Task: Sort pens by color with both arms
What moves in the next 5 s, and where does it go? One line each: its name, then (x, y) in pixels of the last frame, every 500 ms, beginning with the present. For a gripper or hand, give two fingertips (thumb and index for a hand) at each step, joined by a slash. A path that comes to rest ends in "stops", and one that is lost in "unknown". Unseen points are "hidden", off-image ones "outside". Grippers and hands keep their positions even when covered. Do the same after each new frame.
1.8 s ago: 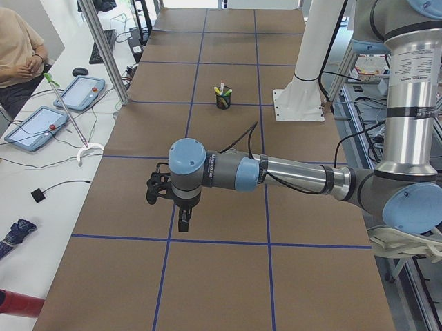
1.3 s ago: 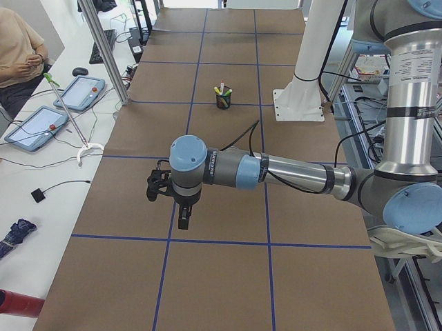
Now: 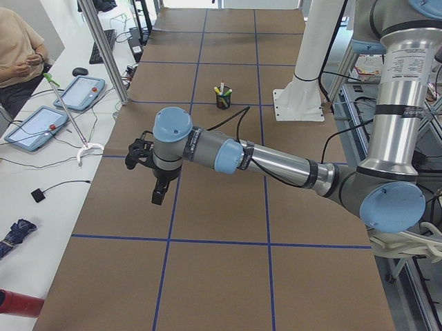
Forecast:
human hand (as seen in image) on the left: (26, 66)/(30, 72) (27, 66)/(30, 72) (27, 66)/(31, 72) (22, 63)/(25, 69) (18, 57)/(21, 61) (19, 46)/(23, 48) (21, 35)/(25, 35) (23, 44)/(28, 45) (26, 57)/(30, 60) (29, 70)/(32, 74) (29, 70)/(32, 74)
human hand (as seen in image) on the right: (28, 57)/(26, 63) (29, 58)/(27, 65) (30, 60)/(28, 67) (27, 63)/(28, 71) (23, 66)/(27, 75) (22, 68)/(26, 77) (21, 70)/(25, 79) (24, 69)/(27, 77) (28, 67)/(29, 75) (31, 66)/(30, 73) (31, 66)/(30, 73)
robot's left gripper: (159, 201)/(168, 177) (155, 184)/(166, 163) (160, 167)/(171, 148) (165, 157)/(174, 138) (168, 155)/(177, 136) stops
robot's right gripper: (214, 4)/outside (205, 5)/outside (197, 11)/(192, 6) (194, 25)/(190, 20) (199, 44)/(197, 36) (204, 67)/(204, 57) (210, 84)/(210, 73) (219, 92)/(218, 82) (222, 96)/(222, 87) stops

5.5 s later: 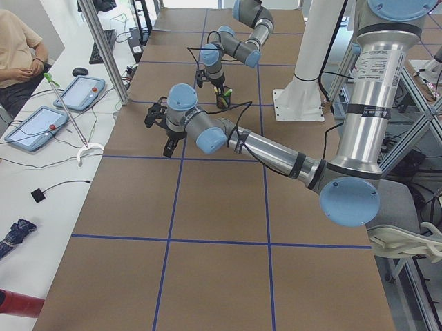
blue marker pen: (223, 97) (221, 92) (218, 87) (209, 77) (195, 66) (184, 68) (172, 70) (173, 75) (176, 80) (179, 85) hidden
robot's left gripper: (169, 154)/(179, 135) (169, 154)/(179, 136) (169, 154)/(179, 136) (169, 154)/(178, 136) (169, 154)/(178, 135) (169, 153)/(178, 135) (169, 155)/(178, 137) (170, 155)/(179, 137) (170, 155)/(180, 137) (170, 154)/(179, 136) (167, 144)/(175, 126)
robot's right gripper: (223, 96)/(222, 91) (222, 94)/(222, 92) (218, 88)/(218, 86) (212, 71)/(212, 68) (196, 58)/(196, 56) (181, 63)/(181, 61) (176, 67)/(177, 65) (176, 75)/(177, 73) (180, 76)/(180, 74) (182, 80)/(183, 71) (178, 78)/(179, 69)

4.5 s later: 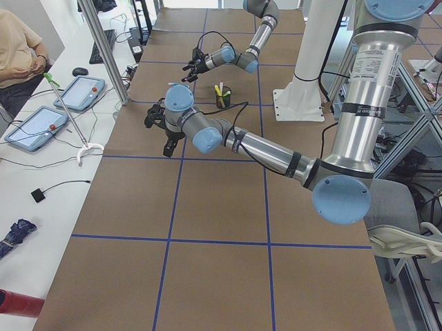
human hand (as seen in image) on the left: (26, 70)/(30, 74) (26, 71)/(30, 75) (26, 71)/(30, 75) (25, 71)/(29, 75) (28, 69)/(32, 72) (33, 66)/(38, 69) (31, 66)/(36, 70) (28, 66)/(33, 70) (26, 66)/(29, 71) stops
robot's left gripper: (170, 154)/(179, 136) (167, 144)/(176, 126) (170, 130)/(176, 113) (183, 110)/(187, 96) (204, 94)/(204, 82) (215, 78)/(213, 70) (221, 80)/(217, 74) (222, 84)/(219, 79) (221, 86)/(220, 83) stops
robot's right gripper: (182, 80)/(183, 71) (178, 78)/(179, 69) (177, 70)/(178, 61) (180, 54)/(179, 47) (183, 40)/(180, 35) (188, 35)/(184, 30) stops

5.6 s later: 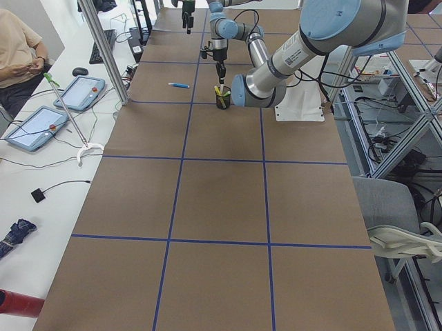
white marker with red cap: (222, 92) (220, 83) (217, 73) (208, 69) (192, 72) (176, 75) (165, 80) (164, 89) (165, 93) (168, 95) (169, 96)
human hand (as seen in image) on the left: (27, 66)/(30, 70) (18, 58)/(19, 59) (8, 51)/(7, 48) (8, 49)/(5, 45) (16, 54)/(13, 52) (25, 58)/(20, 59) (30, 62)/(27, 65) (29, 66)/(31, 70) stops
robot's left gripper: (222, 85)/(221, 84) (225, 76)/(225, 75) (226, 63)/(225, 61) (216, 60)/(216, 58) (201, 59)/(201, 57) (181, 66)/(182, 64) (170, 78)/(171, 76) (168, 88)/(169, 86) (171, 91)/(172, 89) (171, 92)/(175, 85) (173, 89)/(179, 80)

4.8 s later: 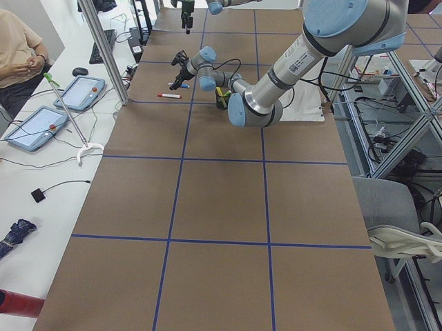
robot's left gripper: (171, 89)/(177, 80) (177, 88)/(183, 79) (189, 86)/(195, 76) (192, 90)/(198, 79) (180, 103)/(188, 93) (173, 110)/(183, 100) (172, 109)/(182, 99) (171, 107)/(181, 97) stops
robot's right gripper: (188, 35)/(184, 29) (188, 34)/(184, 28) (190, 30)/(187, 25) (195, 39)/(196, 34) (208, 58)/(212, 50) (214, 75)/(219, 65) (222, 86)/(225, 75) (228, 92)/(230, 84) (228, 96)/(229, 90) stops

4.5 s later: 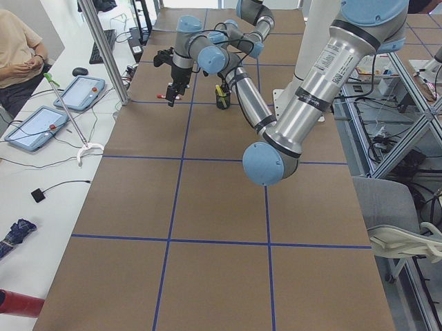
green highlighter pen: (224, 97) (224, 97) (224, 97) (224, 97) hidden hidden hidden hidden (171, 97) (171, 99) (172, 103)
robot's right gripper: (229, 96)/(230, 91) (230, 95)/(231, 91) (230, 95)/(231, 91) (230, 93)/(231, 91) (232, 84)/(233, 82) (223, 69)/(223, 67) (205, 65)/(205, 63) (183, 79)/(183, 77) (177, 94)/(178, 92) (182, 100)/(182, 98) (180, 103)/(180, 100)

